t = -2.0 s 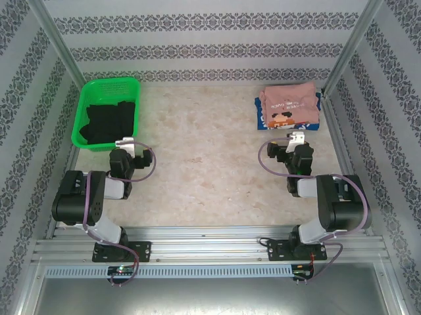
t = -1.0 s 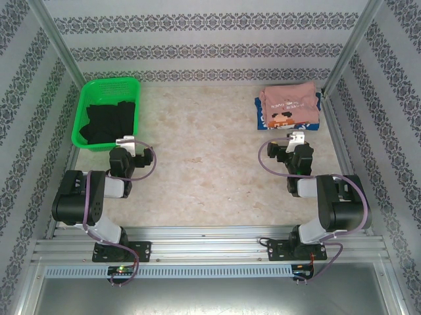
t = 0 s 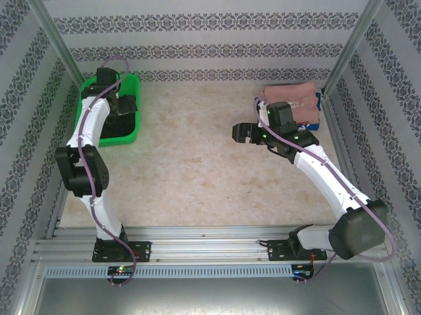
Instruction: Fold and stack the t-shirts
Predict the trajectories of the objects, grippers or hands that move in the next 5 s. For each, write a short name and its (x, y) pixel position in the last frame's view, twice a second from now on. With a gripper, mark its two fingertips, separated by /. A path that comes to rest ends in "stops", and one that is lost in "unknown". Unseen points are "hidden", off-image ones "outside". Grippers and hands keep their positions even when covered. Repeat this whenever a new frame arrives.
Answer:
black t-shirt: (111, 118) (111, 118) (110, 101) (135, 103) (177, 125) (219, 146) (227, 150) stops
robot's left gripper: (108, 115)/(130, 109) (119, 118)/(131, 112) (122, 94)/(122, 94) outside (187, 58)/(187, 58) (171, 132)/(186, 120) (170, 147)/(187, 137) (180, 164)/(195, 157) (162, 150)/(177, 139) (164, 148)/(178, 136) (162, 138)/(177, 127)
robot's right gripper: (236, 131)/(257, 132) (232, 134)/(252, 135) (230, 133)/(251, 134) (233, 124)/(253, 128) (260, 123)/(279, 132) (259, 151)/(279, 161) (280, 164)/(296, 178) (239, 156)/(255, 165) (212, 153)/(225, 155) (216, 152)/(219, 152) (212, 125)/(213, 125)

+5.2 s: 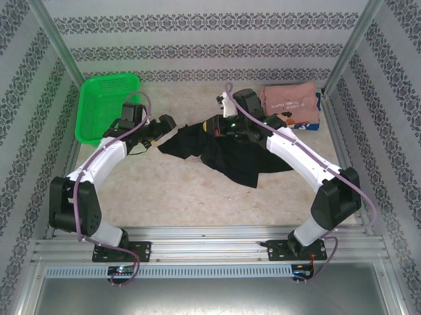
black t-shirt: (230, 150) (229, 152) (230, 156) (230, 155) (229, 155) (229, 155) (229, 155) (228, 156) (224, 158) (220, 160) (219, 161)
robot's left gripper: (159, 137)/(174, 125) (150, 135)/(166, 125) (174, 162)/(190, 157) (217, 179)/(236, 182) (246, 198)/(264, 200) (248, 198)/(264, 188) (249, 198)/(262, 187) (243, 196)/(243, 196) (190, 193)/(190, 193) (155, 200)/(155, 200) (153, 192)/(153, 192)
robot's right gripper: (205, 127)/(205, 127) (193, 116)/(193, 116) (177, 113)/(185, 117) (252, 124)/(268, 132) (271, 146)/(288, 157) (265, 148)/(282, 158) (264, 149)/(282, 157) (264, 149)/(282, 157) (264, 159)/(282, 167) (274, 166)/(293, 176) (294, 173)/(307, 184)

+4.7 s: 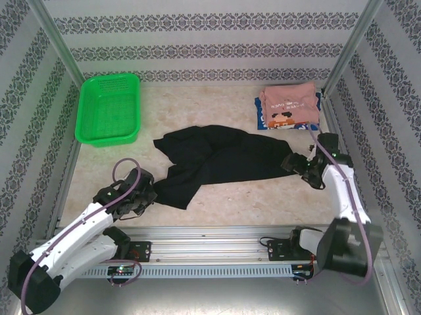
black t-shirt: (218, 161) (219, 161) (219, 160) (219, 159) (218, 155) (217, 151) (232, 135) (221, 113) (222, 98) (216, 94) (210, 90)
robot's left gripper: (152, 196)/(152, 196) (153, 192)/(153, 192) (153, 190)/(153, 190) (153, 187)/(153, 187) (154, 186)/(154, 186) (152, 184)/(152, 184) (133, 104)/(133, 103) (120, 41)/(120, 41) (139, 3)/(139, 3) outside (116, 36)/(116, 36)
robot's right gripper: (286, 167)/(305, 179) (294, 173)/(306, 183) (296, 165)/(301, 169) (296, 165)/(305, 172) (294, 172)/(302, 178) (299, 166)/(299, 167) (327, 98)/(328, 98) (346, 60)/(346, 61) (340, 25)/(341, 25) outside (332, 64)/(332, 65)

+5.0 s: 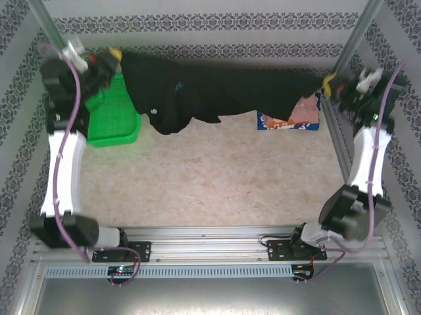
black t-shirt: (210, 90) (210, 133) (210, 158) (209, 171) (209, 169) (209, 166) stops
robot's left gripper: (118, 52)/(118, 52) (128, 162)/(128, 162) (122, 197)/(122, 196) (120, 200)/(120, 200) (123, 180)/(123, 179) (126, 174)/(126, 174) (128, 166)/(128, 166) (129, 165)/(129, 165) (128, 160)/(138, 150) (127, 184)/(138, 171) (147, 207)/(155, 195)
robot's right gripper: (326, 79)/(326, 79) (291, 159)/(291, 159) (290, 192)/(290, 192) (293, 204)/(293, 204) (295, 190)/(295, 190) (293, 185)/(293, 186) (288, 184)/(289, 184) (289, 176)/(289, 177) (284, 164)/(290, 170) (276, 156)/(293, 170) (261, 169)/(278, 181)

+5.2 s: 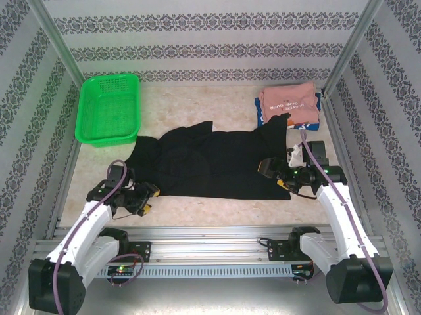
robot's left gripper: (151, 205)/(158, 194) (155, 195)/(160, 187) (158, 188)/(158, 188) (153, 197)/(159, 186) (156, 196)/(161, 188) (159, 188)/(159, 187) (156, 190)/(159, 184) (158, 189)/(158, 188) (162, 172)/(162, 172) (173, 153)/(173, 153) (178, 146)/(178, 146)

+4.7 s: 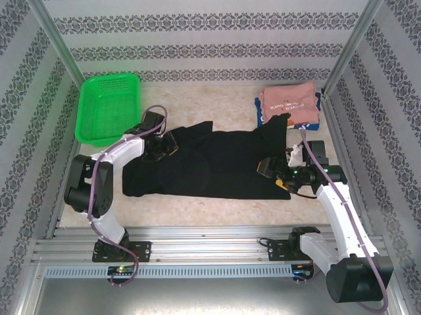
robot's left gripper: (175, 150)/(175, 150) (176, 149)/(181, 145) (153, 149)/(166, 138) (129, 193)/(138, 180) (125, 197)/(132, 187) (127, 189)/(128, 187) (125, 189)/(126, 188) (126, 193)/(126, 193) (124, 201)/(130, 192) (129, 128)/(146, 116) (160, 111)/(178, 108)
robot's right gripper: (259, 170)/(276, 182) (259, 170)/(276, 182) (260, 174)/(277, 186) (263, 178)/(281, 191) (273, 182)/(291, 197) (276, 190)/(290, 202) (287, 196)/(288, 197) (291, 197)/(292, 198) (289, 195)/(300, 204) (287, 136)/(305, 146) (282, 128)/(293, 131)

